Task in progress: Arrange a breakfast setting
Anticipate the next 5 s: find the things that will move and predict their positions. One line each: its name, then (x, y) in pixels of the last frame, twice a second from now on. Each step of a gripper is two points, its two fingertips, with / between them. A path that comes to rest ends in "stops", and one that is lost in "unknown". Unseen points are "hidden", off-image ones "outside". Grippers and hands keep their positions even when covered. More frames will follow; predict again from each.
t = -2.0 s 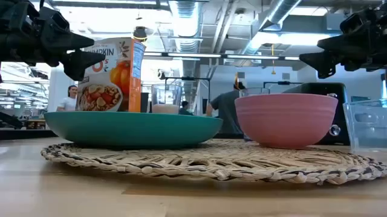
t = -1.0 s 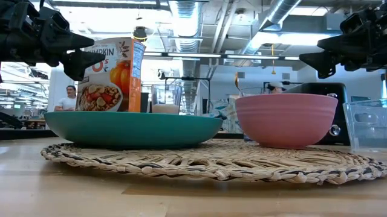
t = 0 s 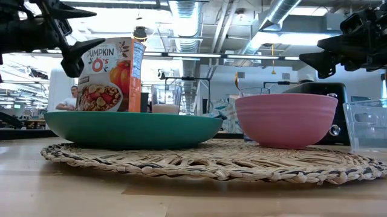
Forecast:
Pumpkin O's cereal box: (109, 87) (109, 87) (109, 87) (109, 87) (109, 87) (108, 87) (107, 87) (105, 87) (100, 86) (83, 82) (84, 83)
robot's left gripper: (107, 32)/(100, 9) (109, 39)/(106, 17) outside outside (128, 23)/(136, 13) (132, 46)/(140, 39) (125, 65)/(131, 62) (129, 65)/(130, 64) (126, 64)/(126, 64) (118, 33)/(118, 33) (119, 26)/(119, 26)
robot's right gripper: (316, 47)/(299, 62) (316, 47)/(299, 62) (315, 47)/(299, 62) (315, 38)/(299, 61) (313, 31)/(301, 60) (313, 31)/(301, 60) (313, 35)/(302, 64) (312, 36)/(302, 65) stops

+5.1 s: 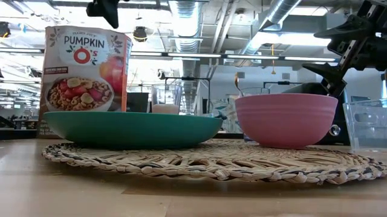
Pumpkin O's cereal box: (85, 83) (85, 83) (85, 83) (84, 82) (83, 80) (79, 77) (78, 75) (79, 73) (78, 73) (81, 75) (84, 77)
robot's left gripper: (118, 24)/(118, 24) (106, 23)/(112, 17) (105, 51)/(110, 45) (107, 62)/(107, 62) (105, 40)/(105, 40) (104, 34)/(104, 34) (111, 19)/(111, 17) (113, 17)/(110, 7) (107, 21)/(105, 11) (99, 45)/(98, 43) (100, 58)/(100, 58)
robot's right gripper: (312, 38)/(302, 67) (312, 38)/(302, 67) (312, 38)/(302, 67) (312, 38)/(302, 67) (312, 38)/(302, 67) (312, 38)/(302, 67) (312, 38)/(302, 67) (312, 39)/(302, 68) (309, 28)/(299, 58) (301, 27)/(295, 54) (301, 30)/(295, 57)

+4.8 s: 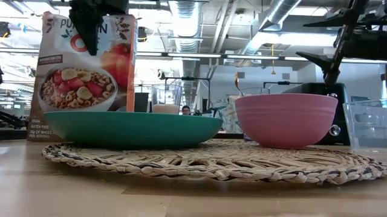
Pumpkin O's cereal box: (85, 78) (84, 75) (80, 73) (78, 72) (82, 72) (90, 73) (82, 73) (85, 71) (90, 72) (90, 53) (89, 33)
green plate: (133, 130) (133, 130) (134, 130) (135, 130) (139, 130) (142, 130) stops
robot's left gripper: (98, 55)/(98, 54) (101, 54)/(101, 54) (101, 27)/(101, 27) (97, 28)/(97, 28) (103, 19)/(103, 19) (107, 21)/(107, 21) (107, 21)/(107, 21) (113, 18)/(113, 18) (117, 20)/(117, 20) (108, 3)/(108, 3) outside
robot's right gripper: (301, 29)/(295, 55) (299, 34)/(294, 61) (292, 32)/(288, 60) (267, 32)/(266, 58) (220, 25)/(223, 49) (151, 20)/(158, 42) (127, 34)/(137, 52) (125, 30)/(135, 46) (130, 37)/(131, 39) (130, 29)/(131, 29) outside

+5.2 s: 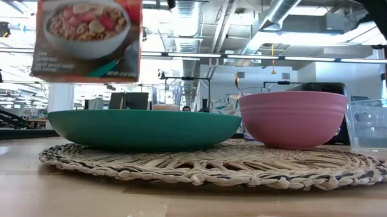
Pumpkin O's cereal box: (89, 25) (136, 12) (168, 10) (199, 8) (218, 7) (212, 7) (206, 6) (203, 5) (195, 5) (180, 6) (170, 6)

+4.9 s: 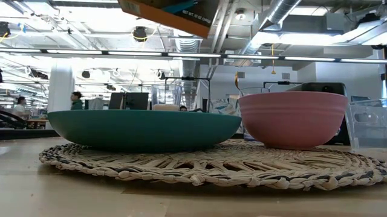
Pumpkin O's cereal box: (172, 6) (162, 7) (157, 9) (159, 11) (172, 15) (185, 16) (187, 17) (182, 19) (174, 32) (169, 41) (186, 14)
robot's left gripper: outside outside outside outside outside outside outside outside outside (152, 3)/outside outside

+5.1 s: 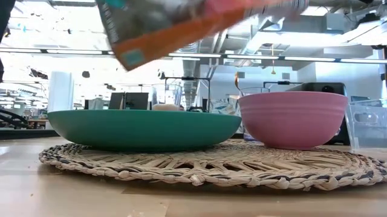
Pumpkin O's cereal box: (190, 7) (160, 3) hidden hidden hidden hidden hidden hidden hidden hidden hidden

